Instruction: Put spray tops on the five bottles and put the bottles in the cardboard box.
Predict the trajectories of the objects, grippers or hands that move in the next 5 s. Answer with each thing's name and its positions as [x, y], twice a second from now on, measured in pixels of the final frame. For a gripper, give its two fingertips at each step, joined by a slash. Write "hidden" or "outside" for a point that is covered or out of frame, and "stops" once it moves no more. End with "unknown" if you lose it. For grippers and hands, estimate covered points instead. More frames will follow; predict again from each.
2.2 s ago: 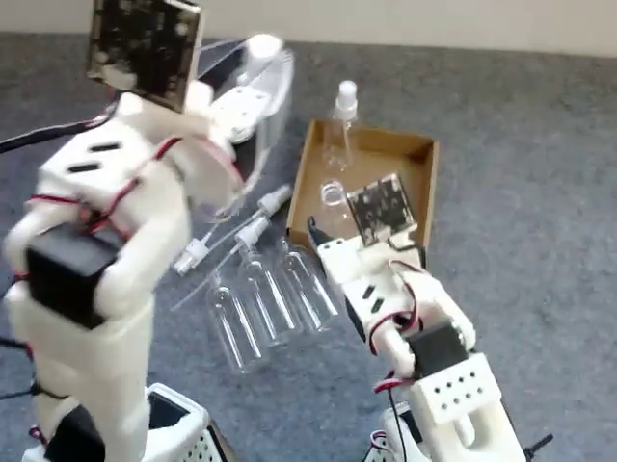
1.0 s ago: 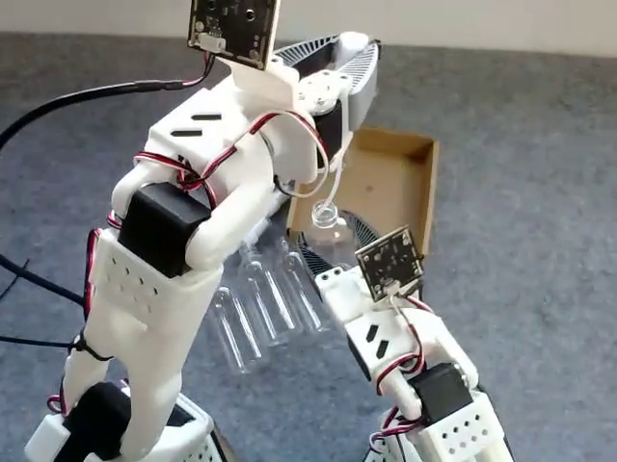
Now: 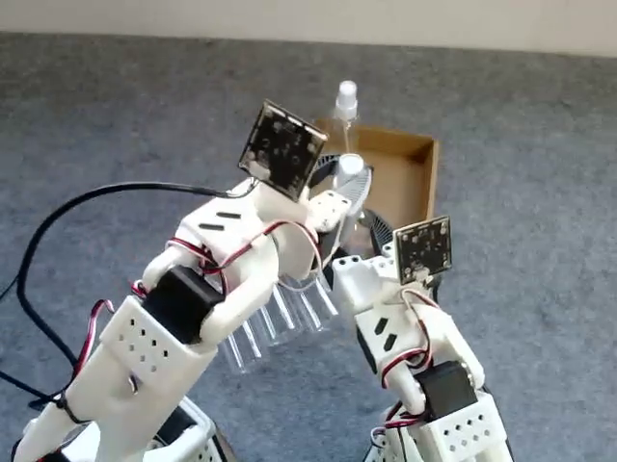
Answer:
white spray top with tube: [349, 188] [354, 191] [355, 193] [352, 157] [350, 122] [328, 110] [334, 146] [361, 162] [415, 121] stops
clear plastic bottle: [346, 242] [347, 242] [347, 242] [346, 212] [345, 182] [328, 176] [332, 212] [345, 208] [402, 164] hidden hidden
left gripper: [340, 156]/[371, 168] [339, 164]/[380, 179] [319, 128]/[358, 144] [287, 170]/[328, 188] [254, 212]/[299, 231] [270, 226]/[315, 250] [275, 219]/[323, 250] [272, 223]/[316, 249] [240, 221]/[282, 241] [234, 218]/[276, 238] [234, 218]/[276, 238]
right gripper: [315, 229]/[364, 209] [315, 229]/[365, 208] [315, 229]/[365, 207] [316, 194]/[368, 178] [316, 158]/[371, 148] [296, 162]/[352, 147] [301, 188]/[356, 176] [328, 187]/[376, 178] [391, 129]/[433, 136] [387, 146]/[430, 149] [386, 140]/[433, 145]

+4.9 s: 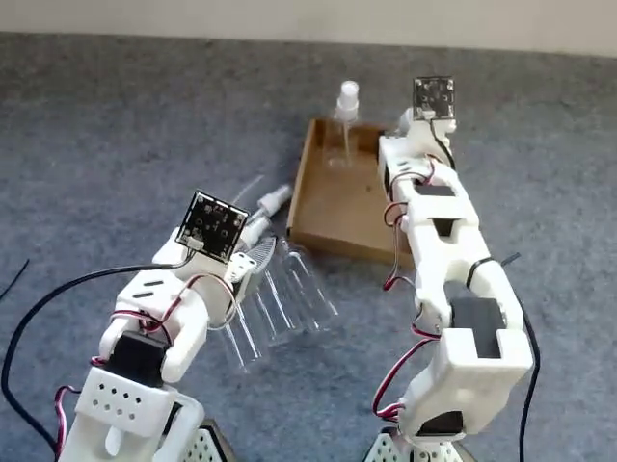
clear plastic bottle: [308, 289] [308, 289] [308, 289] [308, 289] [308, 289] [302, 294] [298, 298] [298, 298] [314, 289] [449, 267] [490, 278]
clear plastic bottle: [268, 298] [268, 298] [268, 298] [268, 298] [267, 299] [254, 305] [245, 308] [247, 307] [257, 303] [262, 301] [262, 300]
clear plastic bottle: [235, 324] [235, 324] [235, 324] [235, 324] [235, 324] [221, 330] [212, 333] [216, 332] [227, 330] stops
left gripper: [234, 218]/[276, 238] [234, 218]/[276, 238] [220, 215]/[264, 233] [116, 217]/[163, 223] [43, 228]/[92, 226] [39, 233]/[87, 231] [39, 233]/[87, 231] [39, 233]/[87, 231] [59, 239]/[106, 243] [127, 211]/[167, 223] [201, 193]/[231, 212]
right gripper: [386, 142]/[430, 147] [387, 133]/[444, 137] [381, 128]/[444, 132] [306, 208]/[360, 195] [264, 281]/[310, 258] [271, 301]/[317, 280] [275, 307]/[317, 287] [277, 308]/[316, 289] [298, 291]/[335, 275] [431, 271]/[471, 267] [474, 275]/[514, 276]

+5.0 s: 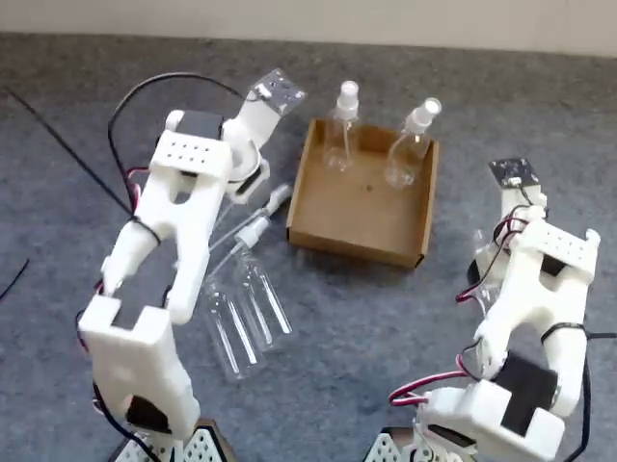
clear plastic bottle: [490, 278] [487, 278] [487, 278] [489, 279] [501, 261] [494, 244] [454, 284] [406, 338] [359, 393] [359, 374] [359, 356]
white spray top with tube: [267, 209] [264, 209] [264, 209] hidden [193, 159] [189, 168] [185, 175] [182, 181] [178, 188] stops
white spray top with tube: [204, 241] [204, 239] [207, 236] [192, 231] stops
left gripper: [201, 193]/[231, 212] [241, 188]/[270, 212] [258, 195]/[276, 211] [220, 171]/[237, 181] [195, 141]/[215, 150] [185, 148]/[205, 158] [180, 157]/[202, 168] [177, 164]/[201, 177] [174, 171]/[200, 185] [174, 173]/[200, 188] [175, 175]/[200, 191]
right gripper: [474, 275]/[514, 276] [471, 274]/[511, 275] [471, 274]/[511, 275] [474, 283]/[513, 283] [484, 261]/[524, 265] [478, 244]/[518, 248] [465, 221]/[502, 223] [450, 196]/[485, 196] [436, 171]/[468, 168] [401, 253]/[437, 242] [366, 335]/[406, 315]

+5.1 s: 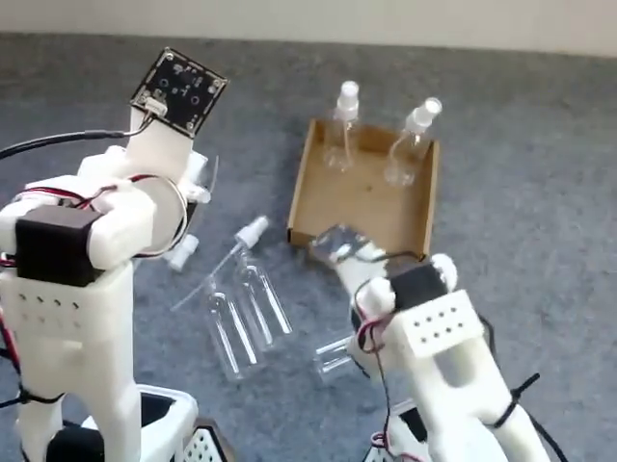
clear plastic bottle: [359, 352] [359, 352] [352, 355] [377, 341] [498, 265] [551, 267] [569, 271] [562, 276] [554, 274] [536, 267] [556, 274]
white spray top with tube: [181, 189] [174, 189] [174, 189] [174, 189] [174, 189] [174, 189] [169, 187] [161, 186] stops
left gripper: [175, 175]/[201, 192] [168, 174]/[193, 191] [168, 174]/[193, 191] [168, 174]/[193, 191] [168, 174]/[193, 191] [168, 174]/[193, 191] [162, 173]/[187, 189] [153, 170]/[180, 186] stops
right gripper: [359, 351]/[400, 329] [366, 358]/[381, 313] [362, 380]/[368, 334] [381, 364]/[396, 328] [482, 289]/[518, 273] [532, 276]/[571, 280] [564, 275]/[602, 289] [583, 281]/[615, 298] [583, 286]/[613, 305] [557, 272]/[600, 291] [560, 233]/[597, 264]

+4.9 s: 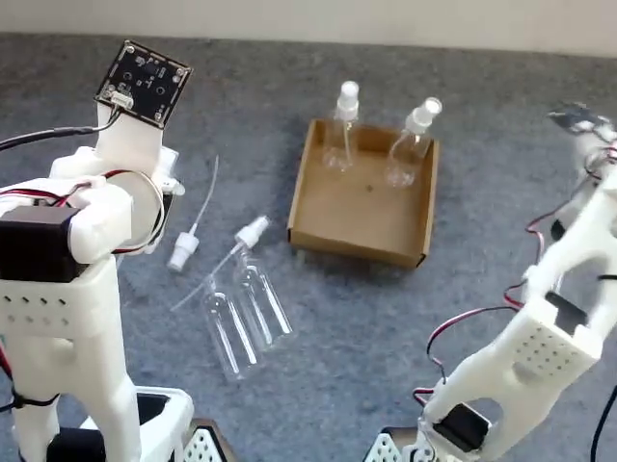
clear plastic bottle: [556, 274] [555, 274] [554, 271] [551, 270] [545, 268] [541, 268] hidden hidden hidden hidden hidden
right gripper: [557, 235]/[600, 262] [573, 223]/[584, 271] [543, 202]/[581, 274] [536, 225]/[577, 290] [533, 258]/[579, 292] [526, 271]/[575, 283] [519, 264]/[573, 278] [513, 246]/[567, 263] [506, 239]/[555, 255] [500, 243]/[546, 254] [493, 248]/[534, 256]

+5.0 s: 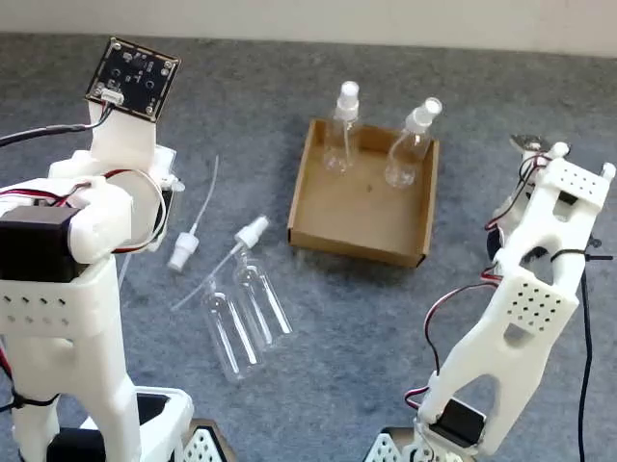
clear plastic bottle: hidden [527, 183] [420, 178] [351, 230] [326, 253] [328, 258] stops
white spray top with tube: [155, 185] [155, 185] [144, 180] [235, 117] [278, 83] [330, 106] [338, 96] [340, 111] [329, 159] [321, 203] [324, 205]
left gripper: [146, 170]/[174, 180] [146, 170]/[174, 180] [131, 162]/[170, 168] [221, 95]/[265, 103] [263, 56]/[311, 66] [318, 80]/[360, 92] [325, 70]/[369, 82] [329, 85]/[370, 97] [319, 136]/[353, 152] [307, 179]/[348, 193] [292, 151]/[336, 172]
right gripper: [493, 248]/[534, 256] [505, 166]/[551, 175] [389, 166]/[443, 156] [318, 220]/[370, 204] [293, 239]/[339, 218] [292, 245]/[338, 217] stops

